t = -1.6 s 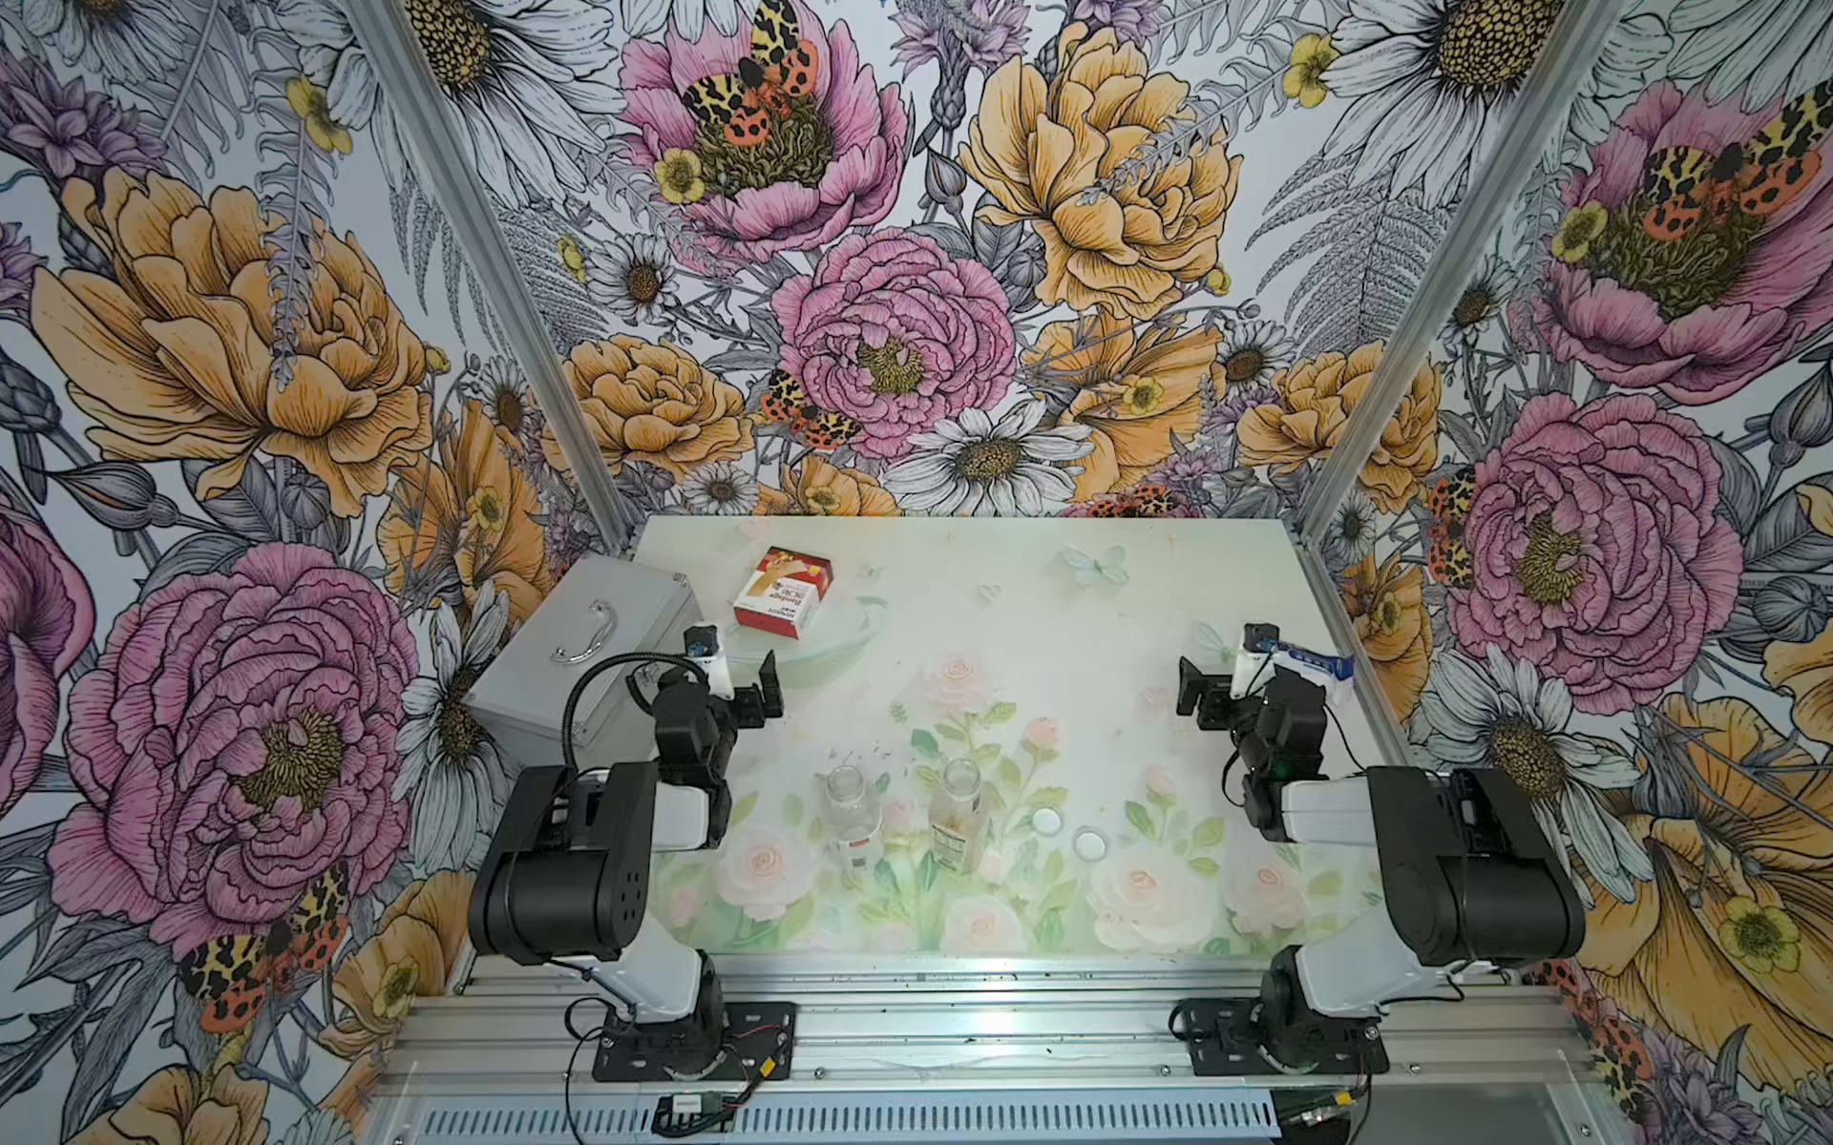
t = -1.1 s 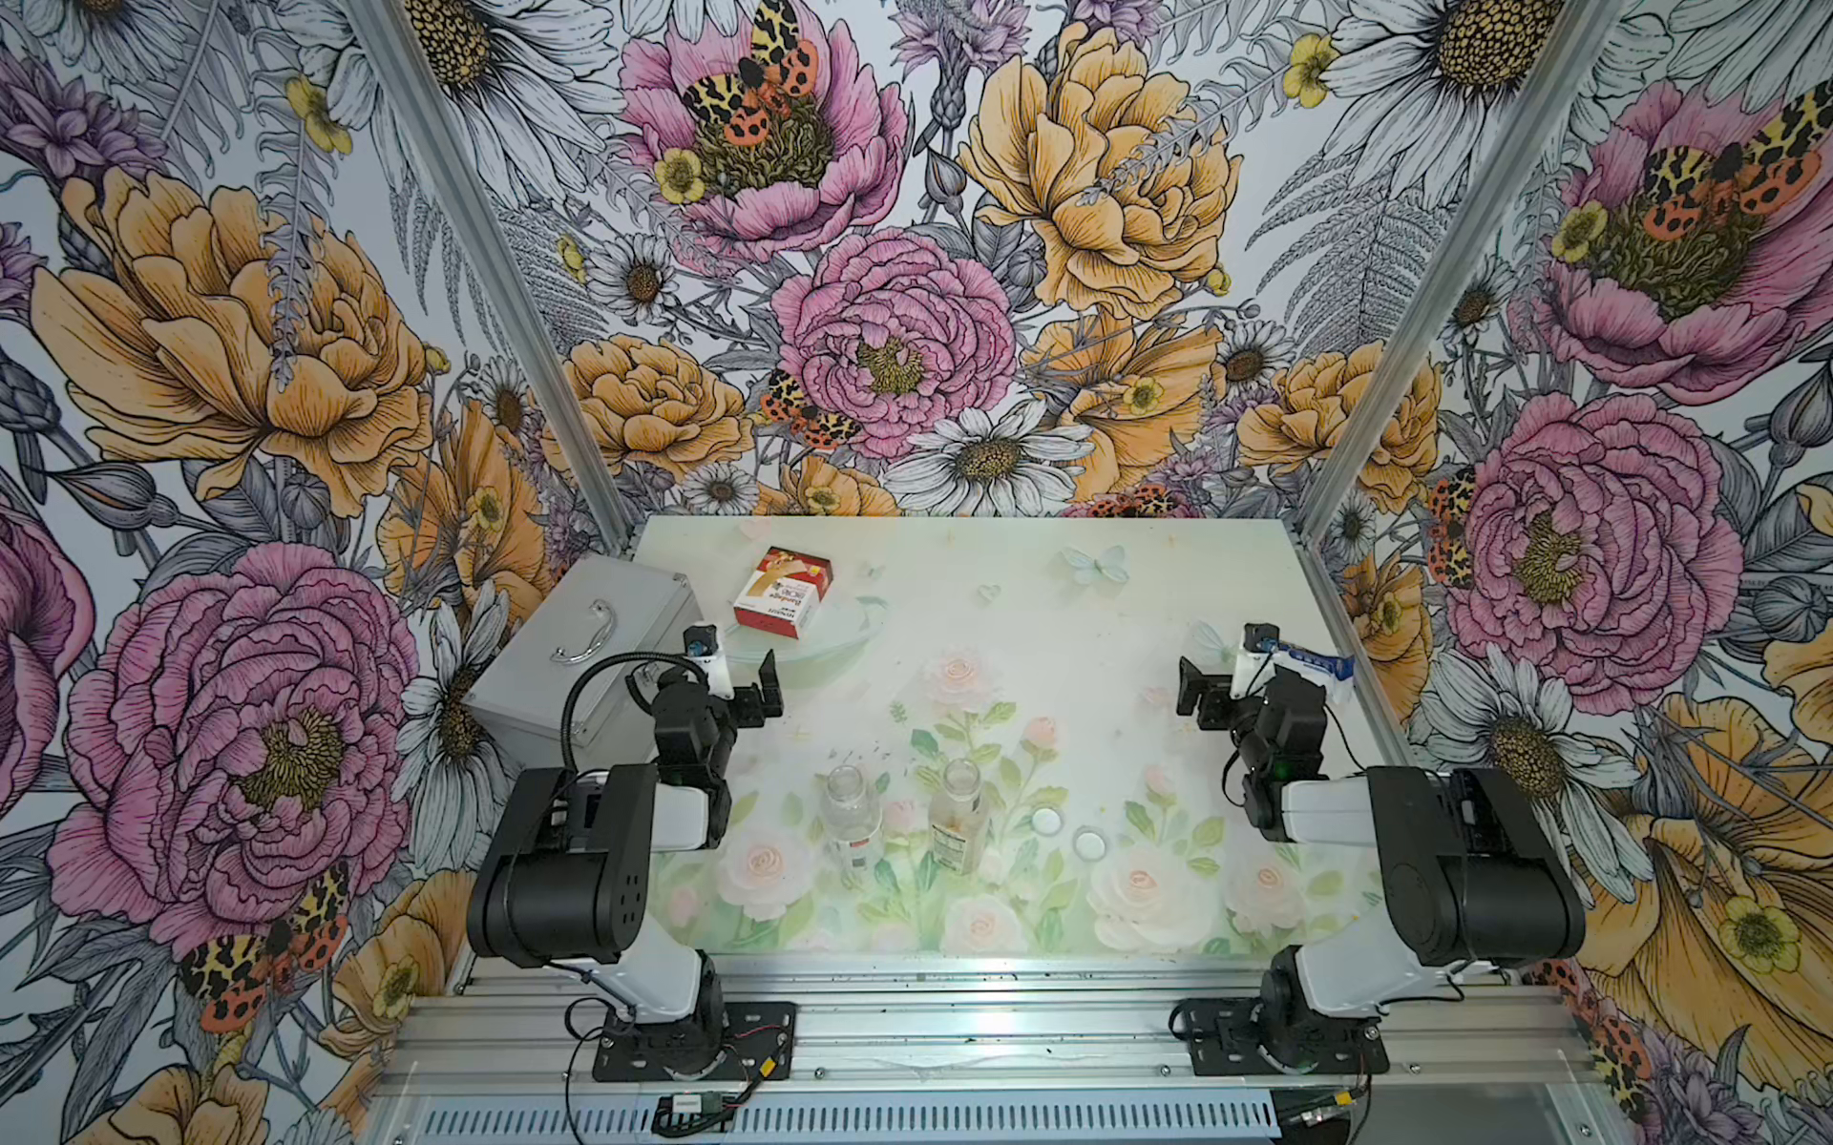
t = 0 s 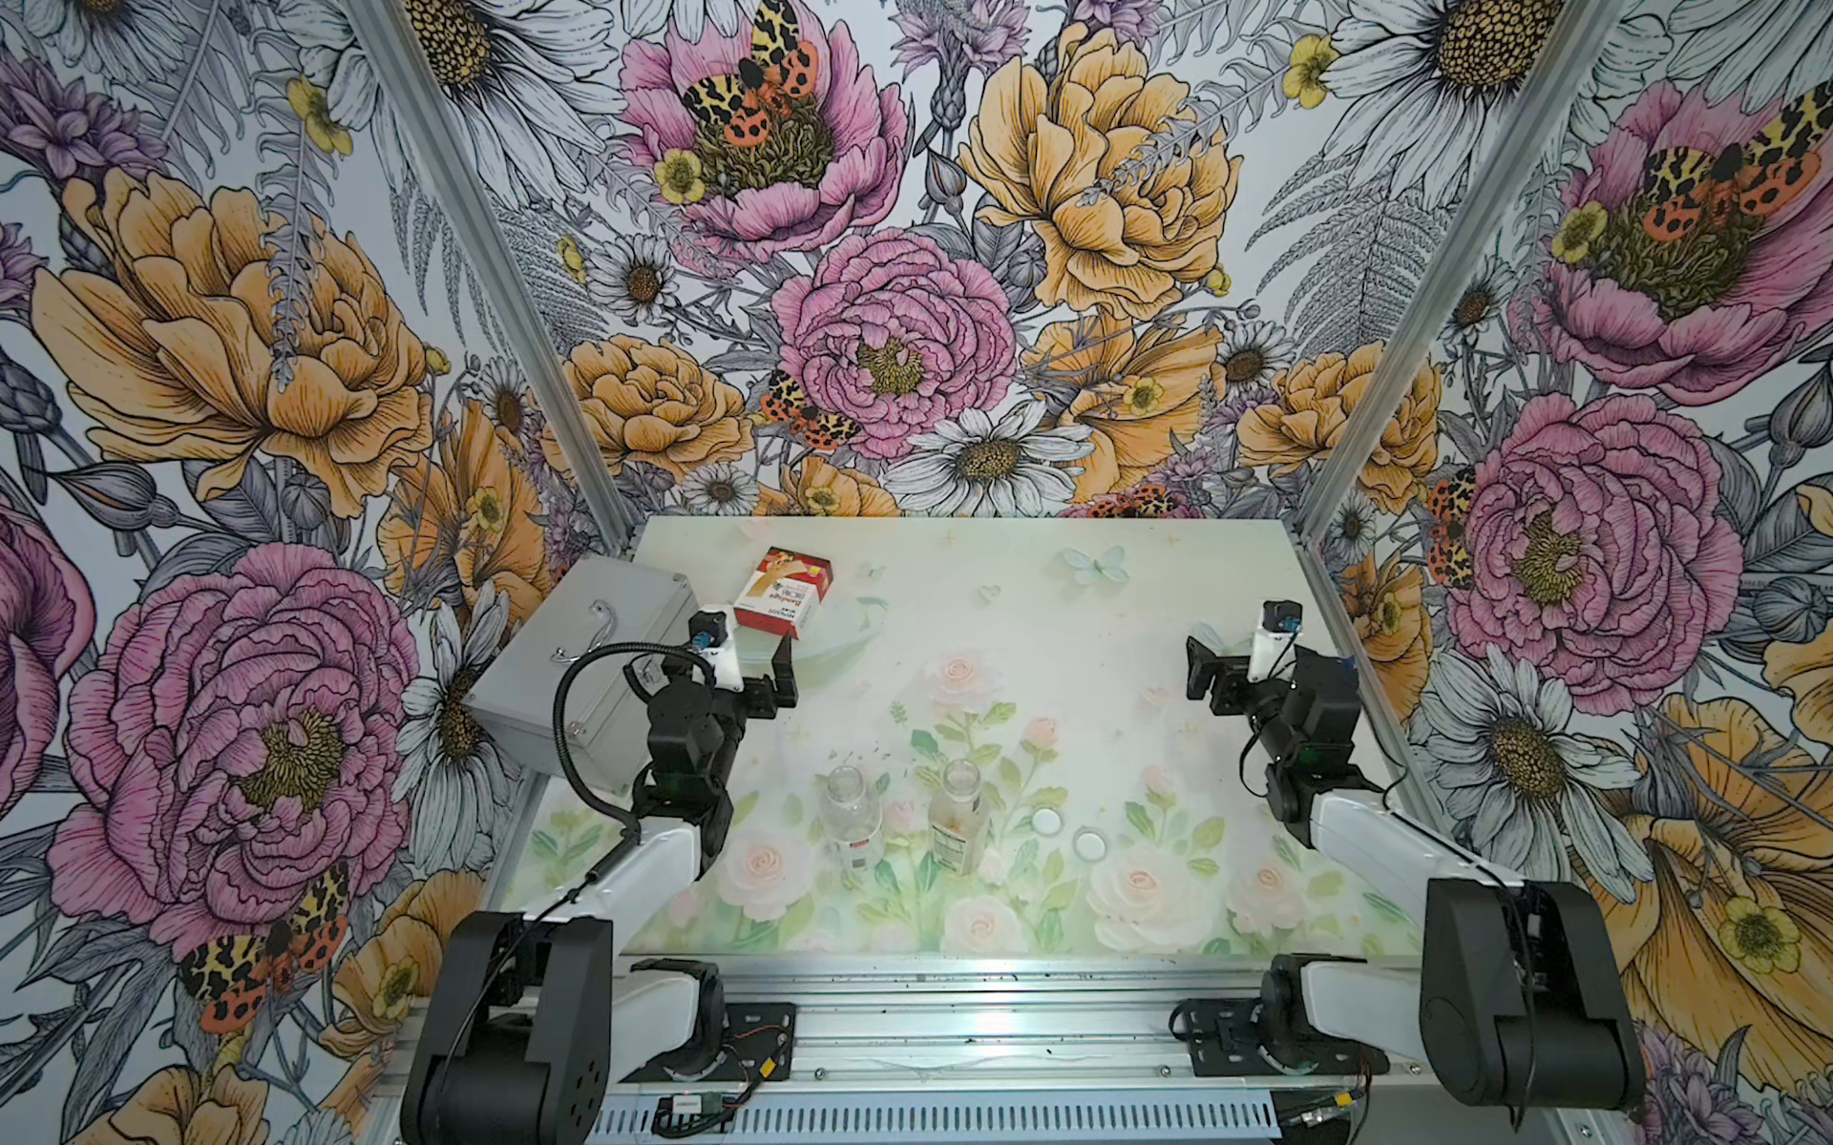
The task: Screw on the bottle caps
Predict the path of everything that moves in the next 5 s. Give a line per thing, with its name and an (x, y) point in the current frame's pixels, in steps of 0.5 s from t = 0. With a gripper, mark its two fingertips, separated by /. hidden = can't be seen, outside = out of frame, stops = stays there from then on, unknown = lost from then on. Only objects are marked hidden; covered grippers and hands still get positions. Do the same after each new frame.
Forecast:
robot's left gripper: (711, 632)/(787, 636) (746, 589)/(825, 583) (735, 650)/(789, 619) (798, 642)/(862, 633) (796, 650)/(862, 643) (824, 650)/(890, 653) (859, 654)/(921, 673) (845, 672)/(904, 689) (866, 675)/(921, 708) stops
robot's right gripper: (1189, 640)/(1261, 638) (1205, 582)/(1270, 601) (1076, 667)/(1131, 661) (986, 742)/(1033, 702) (951, 778)/(994, 729) (977, 744)/(1023, 706) (1050, 764)/(1094, 759) (1036, 783)/(1077, 767) (987, 799)/(1017, 748) (950, 816)/(975, 761) (942, 793)/(964, 751)

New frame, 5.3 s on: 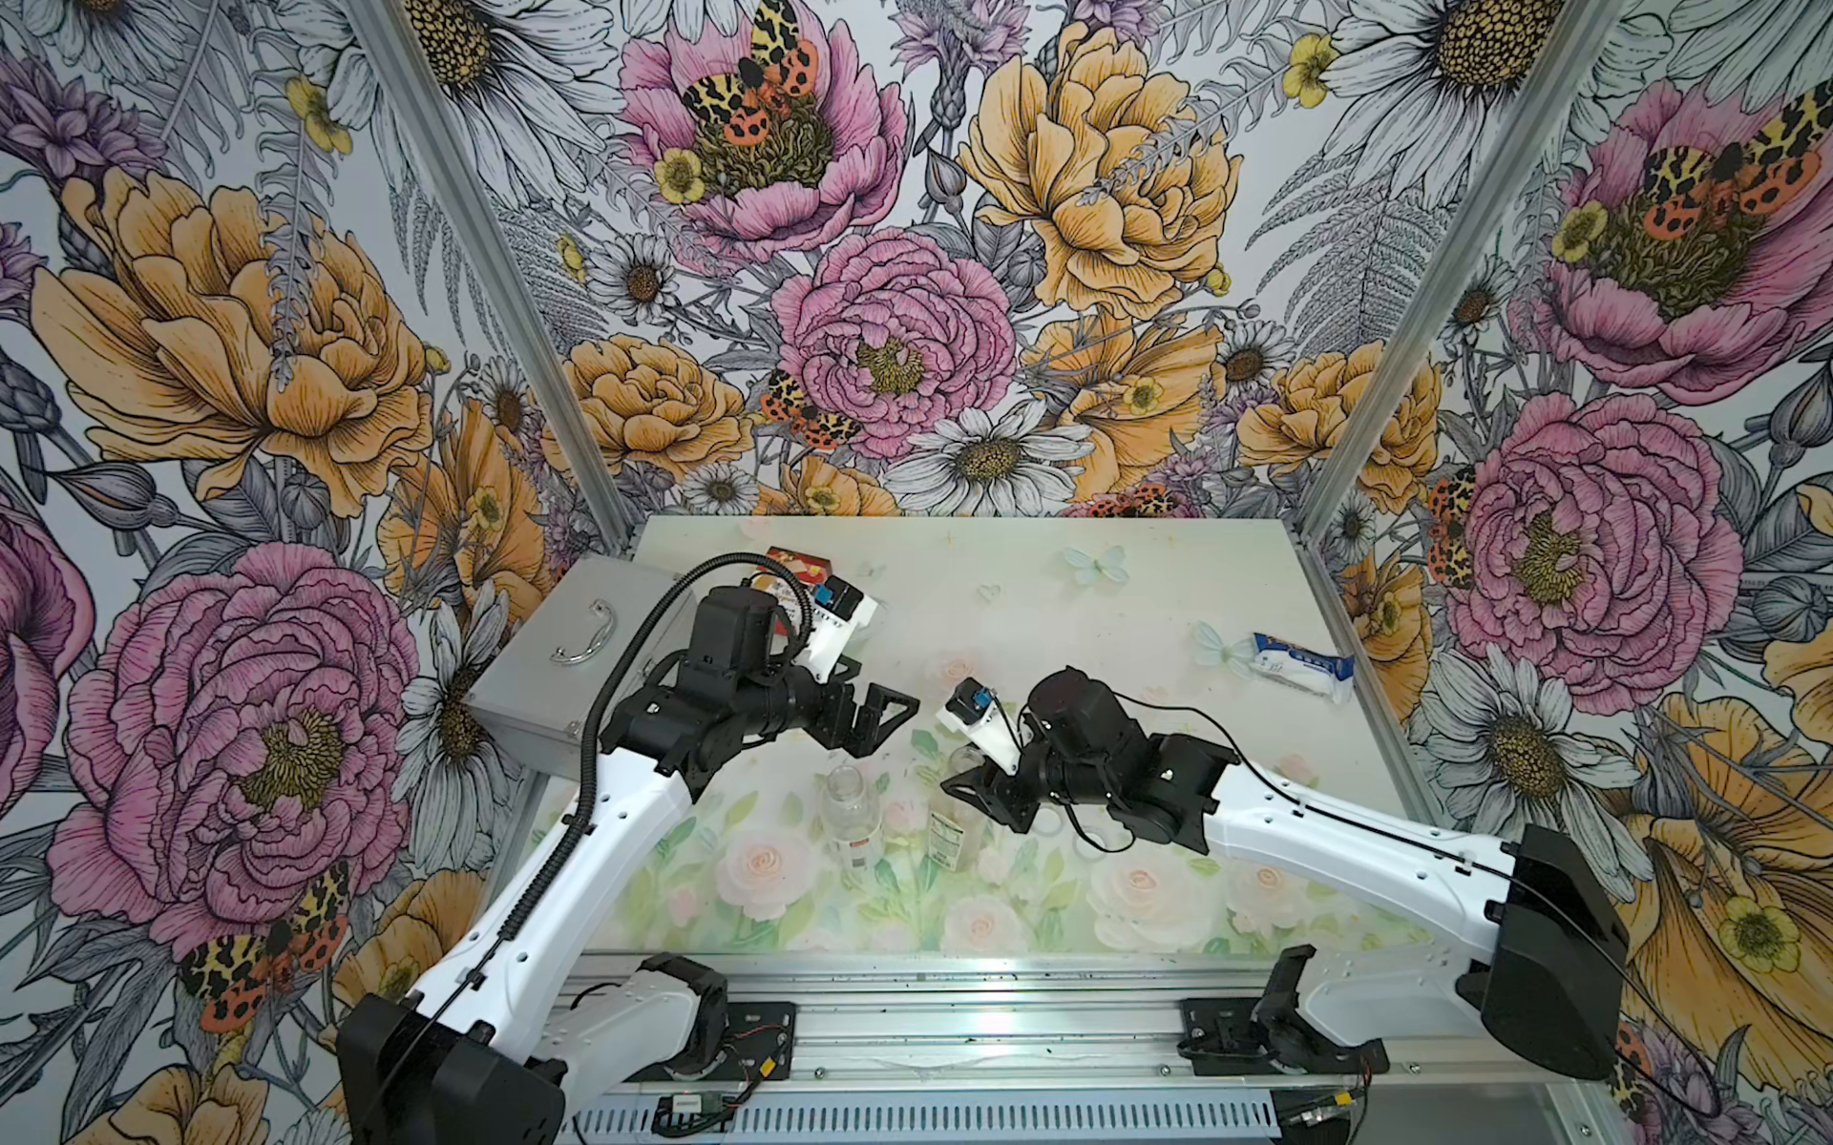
clear bottle with green label: (959, 813) (968, 756) (968, 730) (968, 722) (965, 716) (958, 699) (950, 672) (942, 663) (940, 657) (947, 635) (968, 607)
robot's left gripper: (860, 670)/(915, 706) (931, 670)/(976, 732) (964, 657)/(1009, 716) (983, 671)/(1016, 725) (986, 678)/(1008, 714) (976, 669)/(999, 704) (951, 652)/(976, 684) (942, 644)/(967, 677) (939, 641)/(965, 673) (937, 635)/(963, 666) (962, 597)/(992, 625)
robot's right gripper: (945, 785)/(960, 757) (1015, 682)/(1039, 676) (1013, 665)/(1033, 662) (1007, 658)/(1026, 657) (1004, 653)/(1022, 653) (1022, 653)/(1050, 655) (1085, 777)/(1117, 783) (1077, 842)/(1121, 839) (1071, 838)/(1106, 836) (1075, 842)/(1106, 840) (1107, 815)/(1136, 818)

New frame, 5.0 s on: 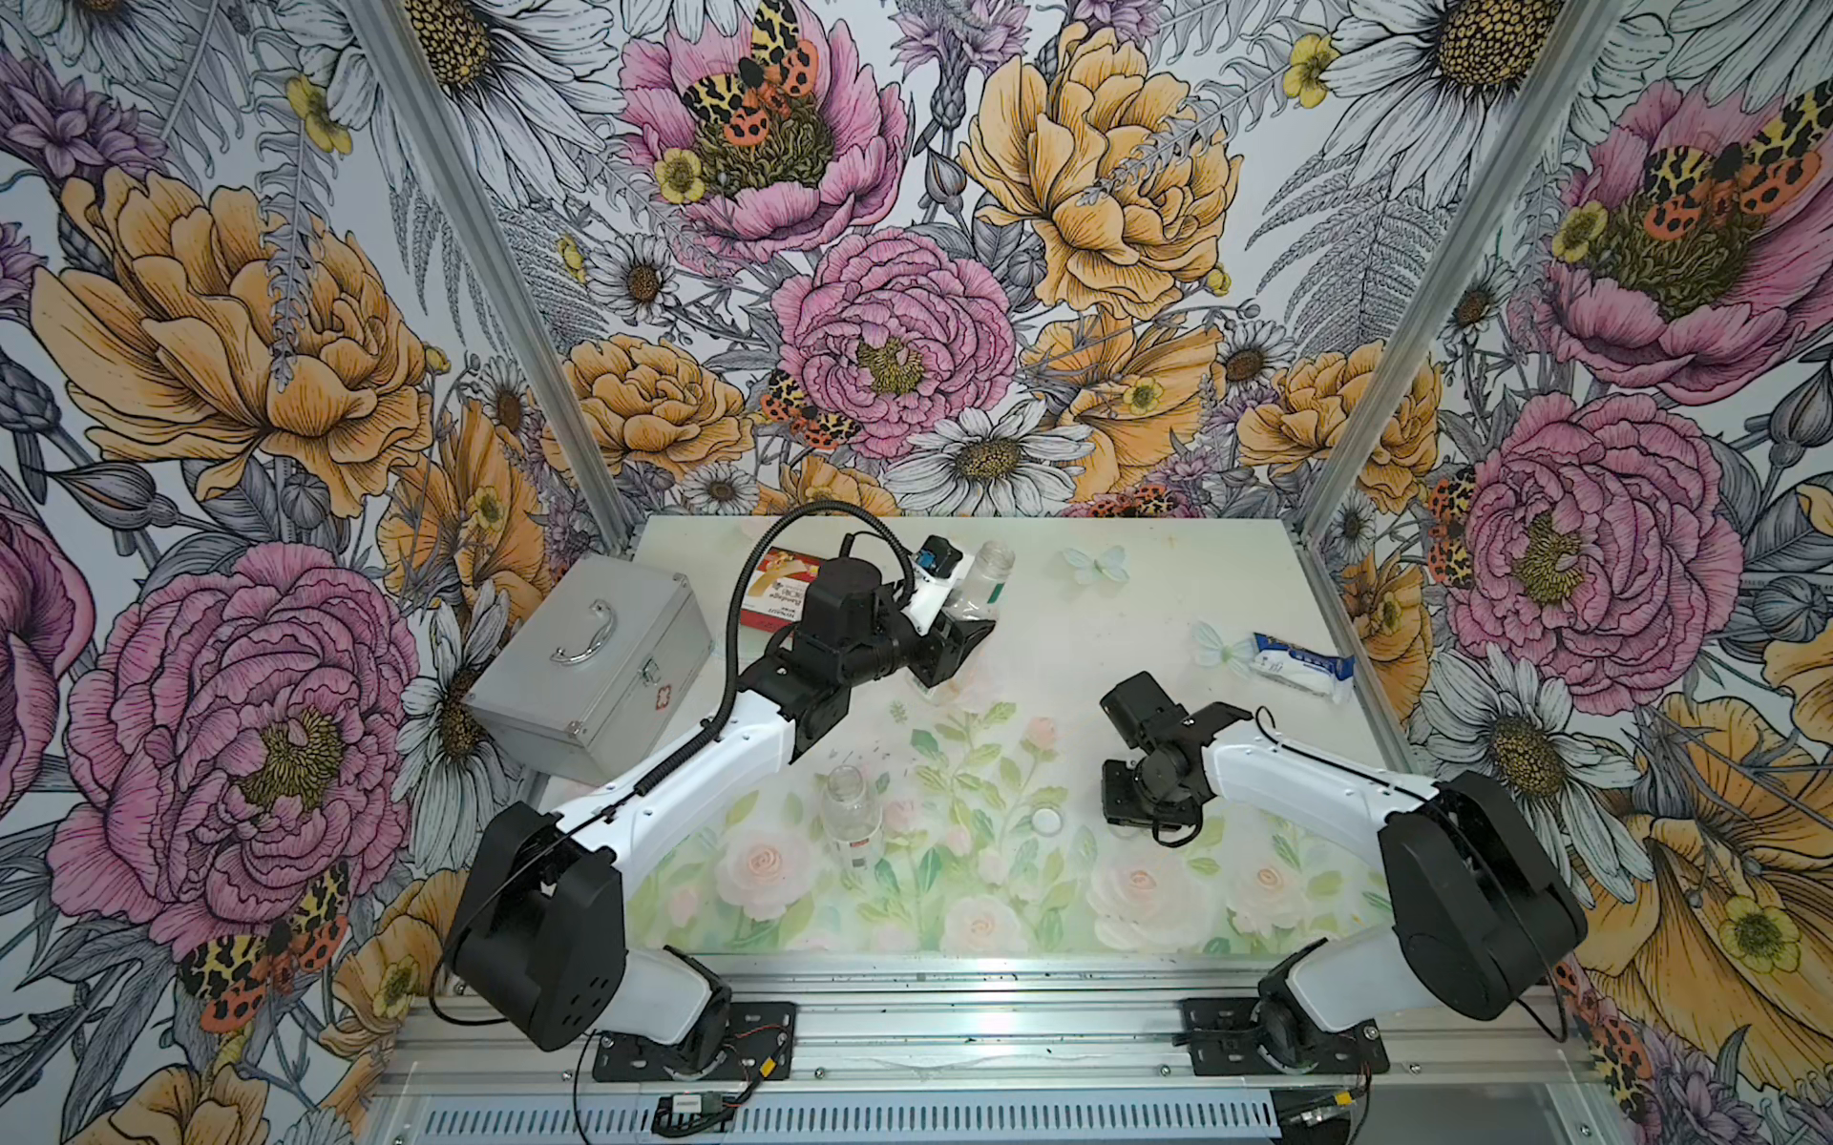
clear bottle with green label: (968, 607) (1028, 613) (1046, 623) (1044, 635) (1041, 650) (1038, 667) (1037, 681) stops
robot's left gripper: (962, 597)/(992, 625) (1033, 613)/(1062, 641) (1037, 617)/(1066, 645) (1031, 631)/(1060, 659) (1028, 640)/(1056, 667) (1031, 653)/(1057, 683) (1036, 661)/(1060, 693) (1008, 647)/(1052, 700) (988, 637)/(1033, 694) (982, 642)/(1029, 698) (997, 653)/(1044, 716)
robot's right gripper: (1107, 815)/(1136, 818) (1118, 793)/(1150, 799) (1116, 789)/(1155, 797) (1117, 797)/(1148, 802) (1100, 753)/(1146, 761) (1070, 638)/(1108, 646) (1048, 642)/(1076, 648) (1050, 649)/(1078, 649) (1041, 645)/(1071, 641) (1044, 649)/(1097, 643) (1113, 720)/(1188, 732)

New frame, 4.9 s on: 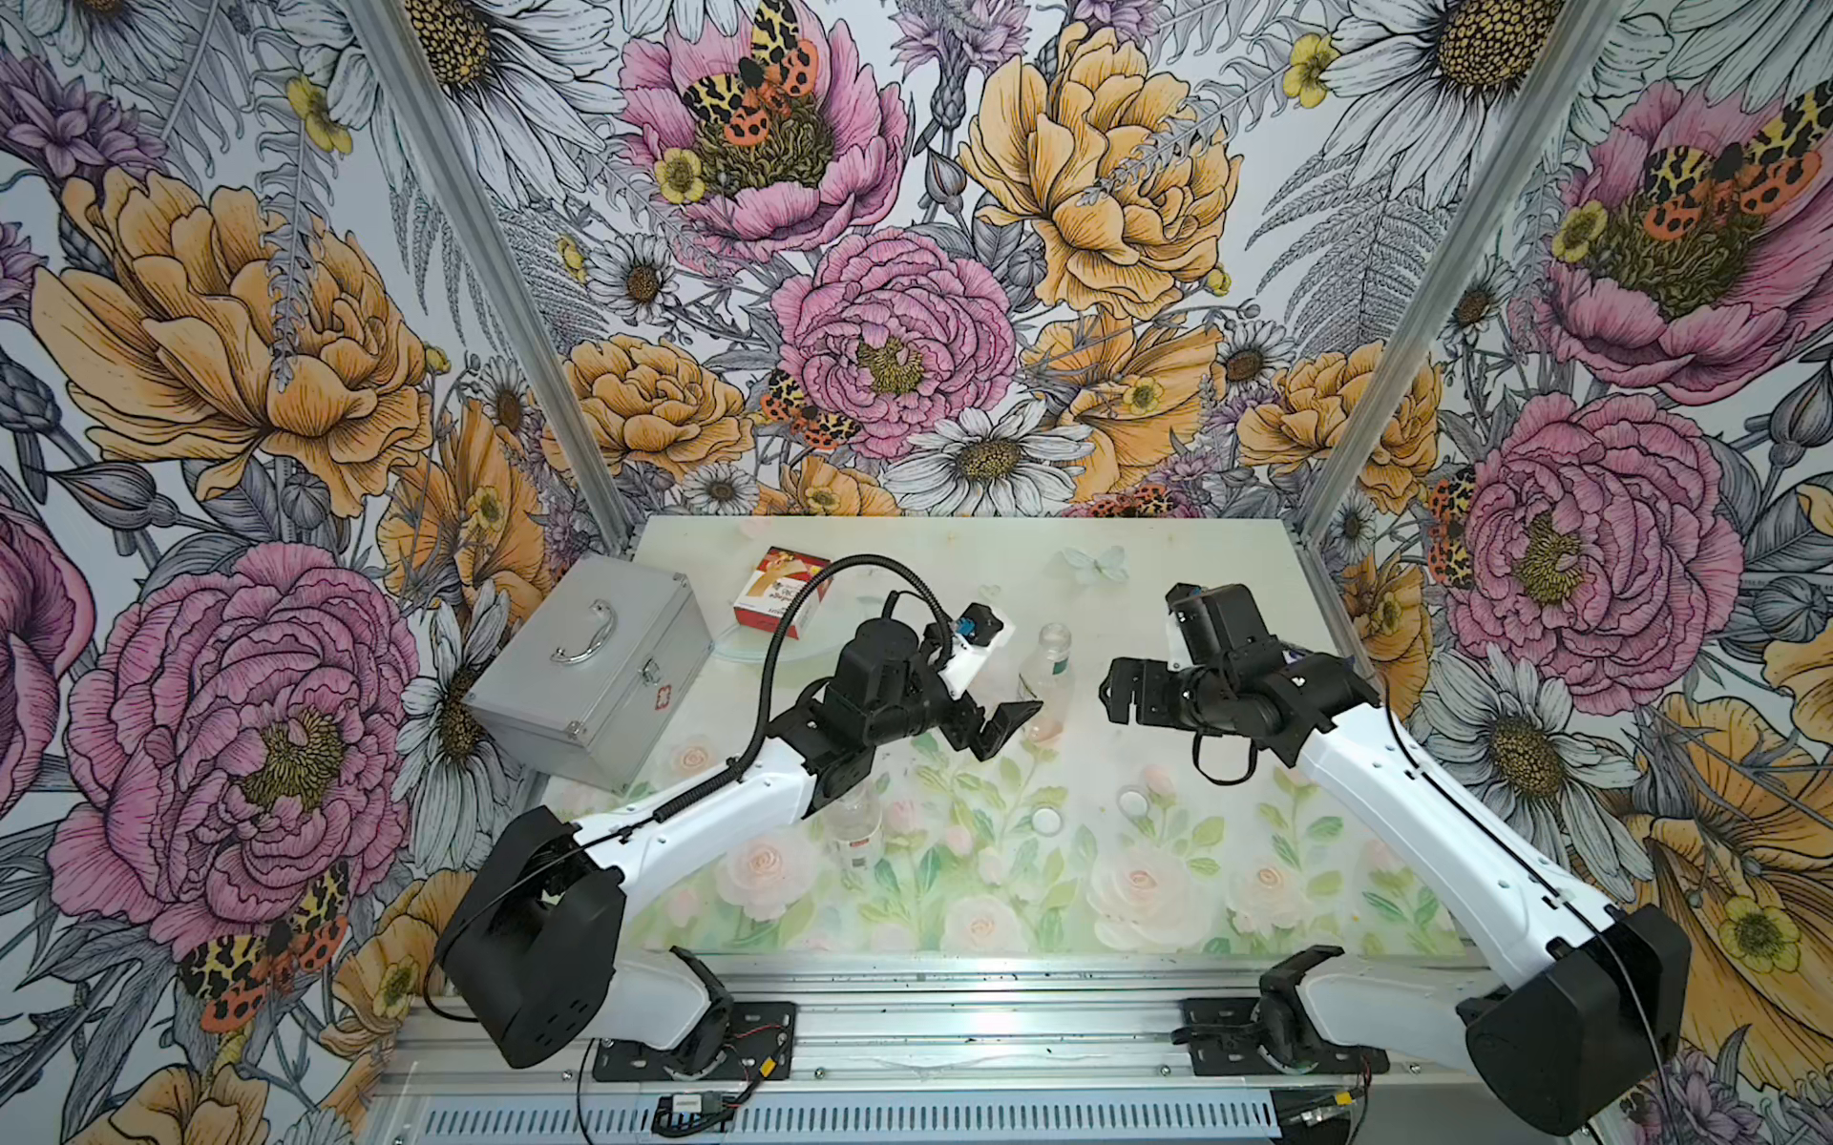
robot's left gripper: (991, 645)/(1039, 706) (999, 669)/(1044, 737) (1000, 670)/(1043, 740) (996, 674)/(1040, 743) (1001, 677)/(1043, 748) (1035, 714)/(1065, 794) (1047, 708)/(1070, 777) (1047, 723)/(1064, 779) (1048, 725)/(1059, 765) (1041, 716)/(1053, 751) (1023, 667)/(1043, 674)
robot's right gripper: (1102, 692)/(1176, 700) (1126, 781)/(1187, 792) (1111, 794)/(1156, 802) (1120, 797)/(1151, 802) (1112, 776)/(1138, 783) (1063, 758)/(1085, 766) (1044, 743)/(1060, 750) (1041, 736)/(1055, 743) (1039, 734)/(1053, 741) (1033, 725)/(1058, 739) (1076, 691)/(1119, 691)

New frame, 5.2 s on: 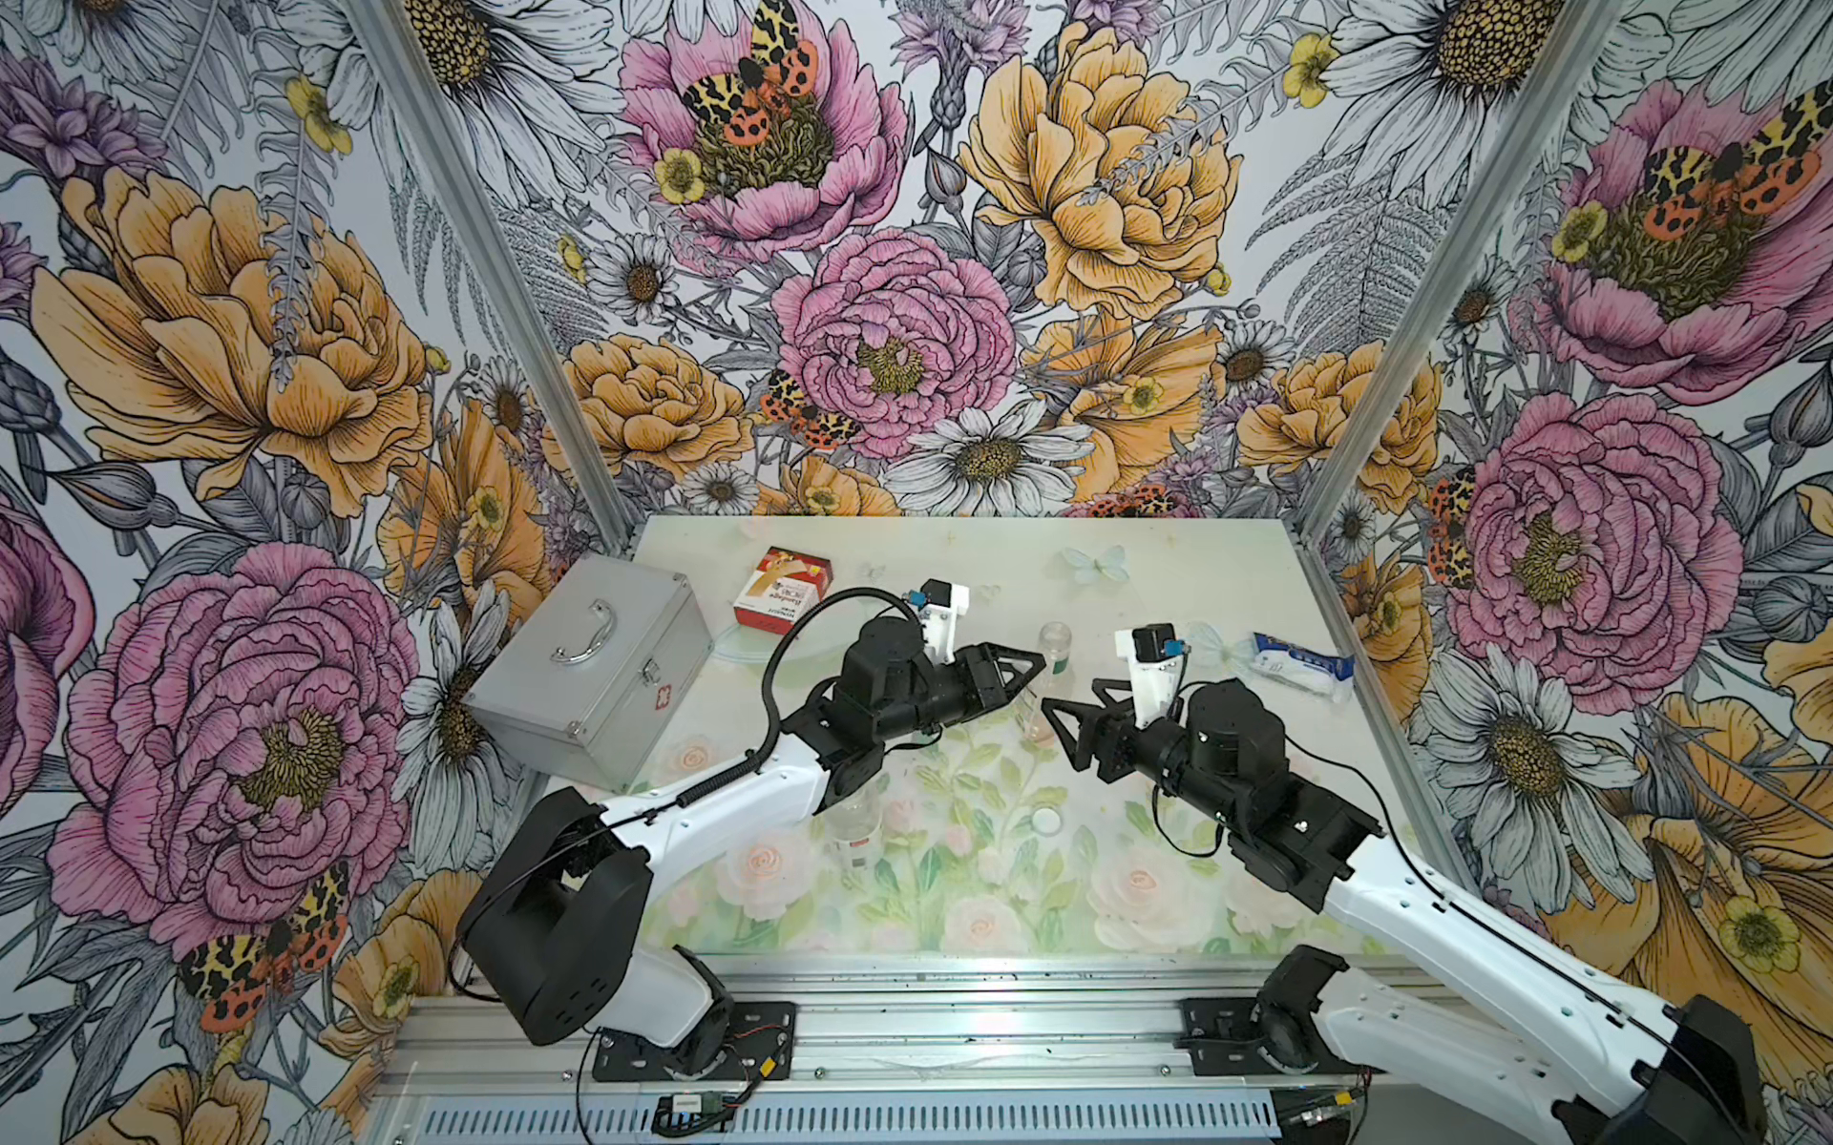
robot's left gripper: (1026, 671)/(1043, 662) (1039, 662)/(1047, 638) (1041, 667)/(1049, 642) (1035, 663)/(1043, 638) (1035, 683)/(1047, 648) (951, 659)/(980, 630) (881, 665)/(932, 653) (848, 649)/(905, 643) stops
robot's right gripper: (1043, 703)/(1091, 686) (1018, 683)/(1075, 660) (1019, 658)/(1081, 641) (1021, 648)/(1066, 636) (1037, 658)/(1058, 649) (1040, 709)/(1061, 701) (1037, 785)/(1073, 783) (1013, 755)/(1056, 750) (1014, 767)/(1051, 762) (1014, 769)/(1047, 765) (1010, 769)/(1034, 766)

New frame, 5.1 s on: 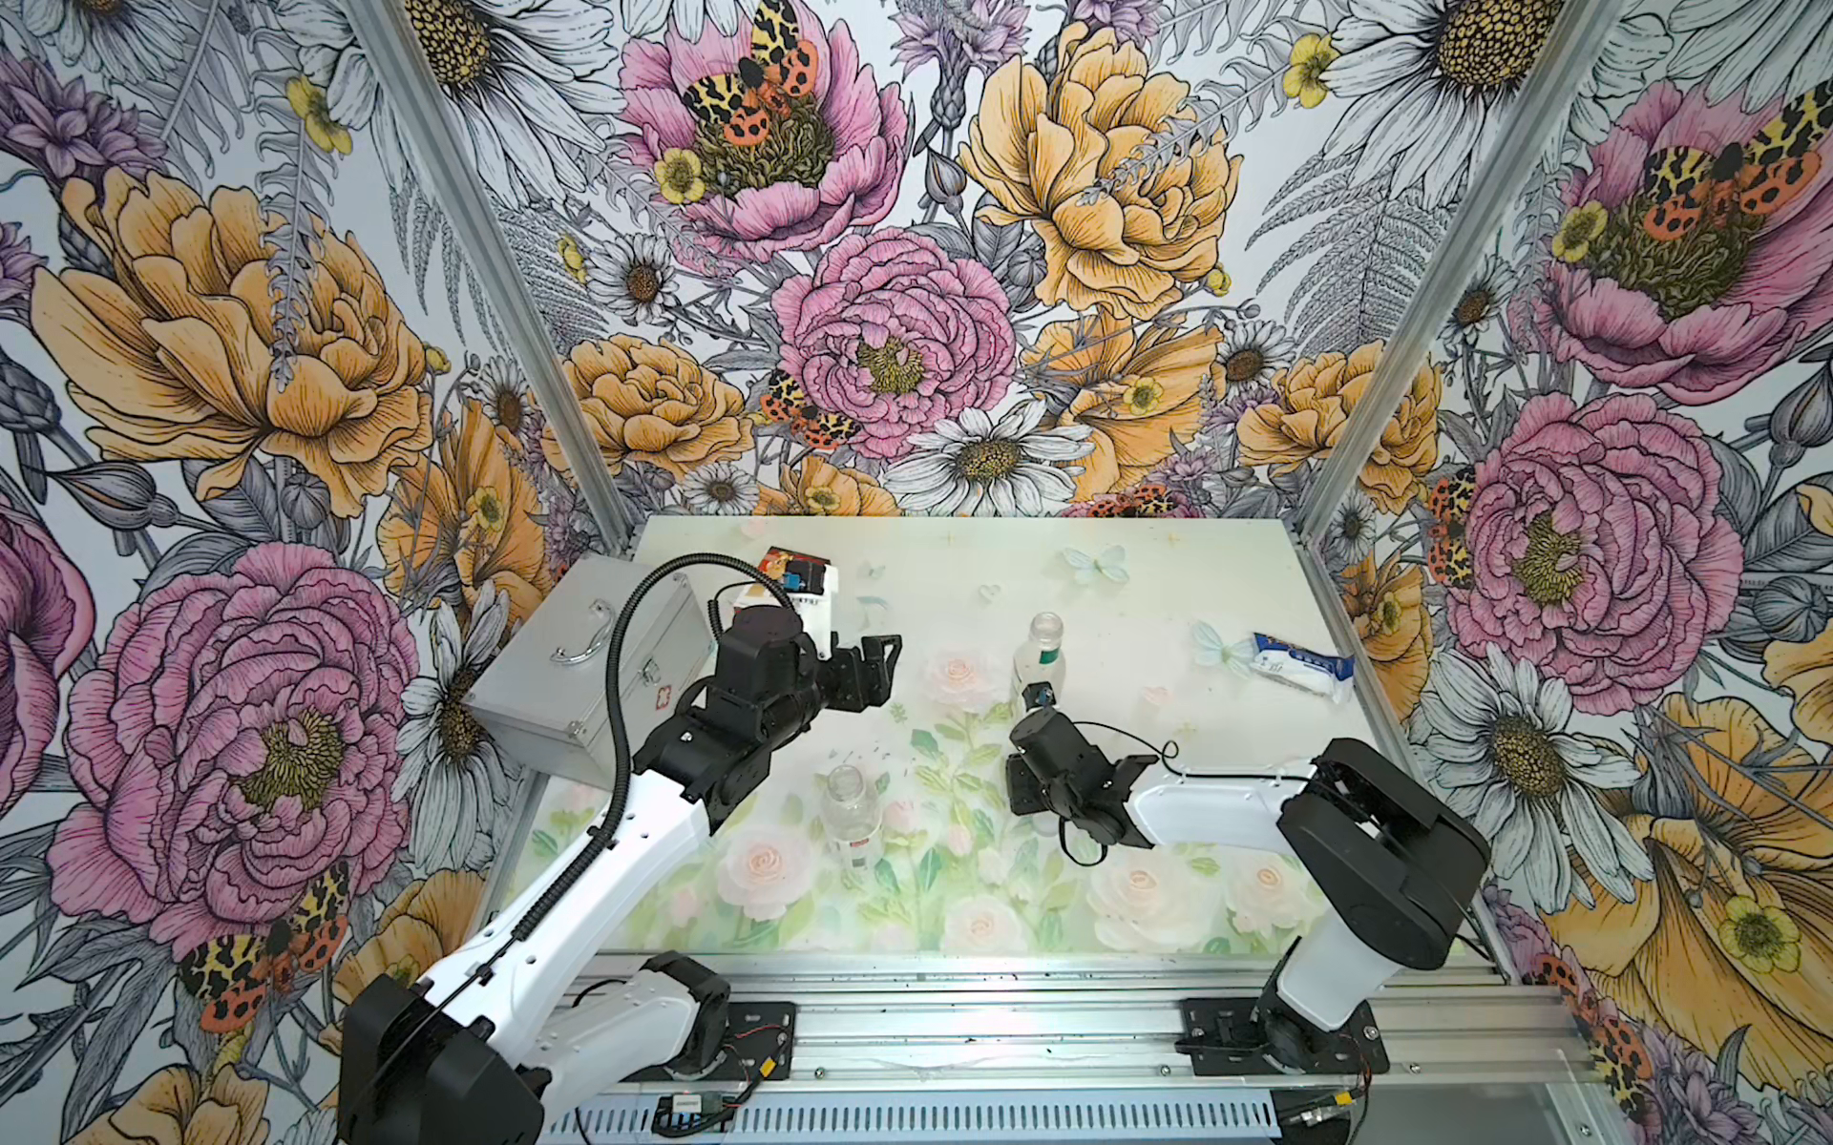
robot's left gripper: (838, 637)/(898, 642) (843, 646)/(904, 657) (840, 647)/(902, 660) (857, 653)/(919, 676) (923, 667)/(974, 737) (955, 658)/(1001, 741) (989, 662)/(1017, 730) (996, 671)/(1016, 726) (999, 676)/(1013, 714) (1007, 702)/(1020, 738) (1022, 789)/(1028, 824)
robot's right gripper: (1009, 770)/(1033, 766) (982, 801)/(1011, 793) (976, 816)/(1009, 805) (984, 817)/(1011, 807) (1004, 730)/(1030, 730) (1004, 679)/(1013, 687) (998, 677)/(1000, 686) (997, 683)/(998, 691) (996, 687)/(996, 695) (1034, 676)/(1041, 692) (1092, 699)/(1126, 717)

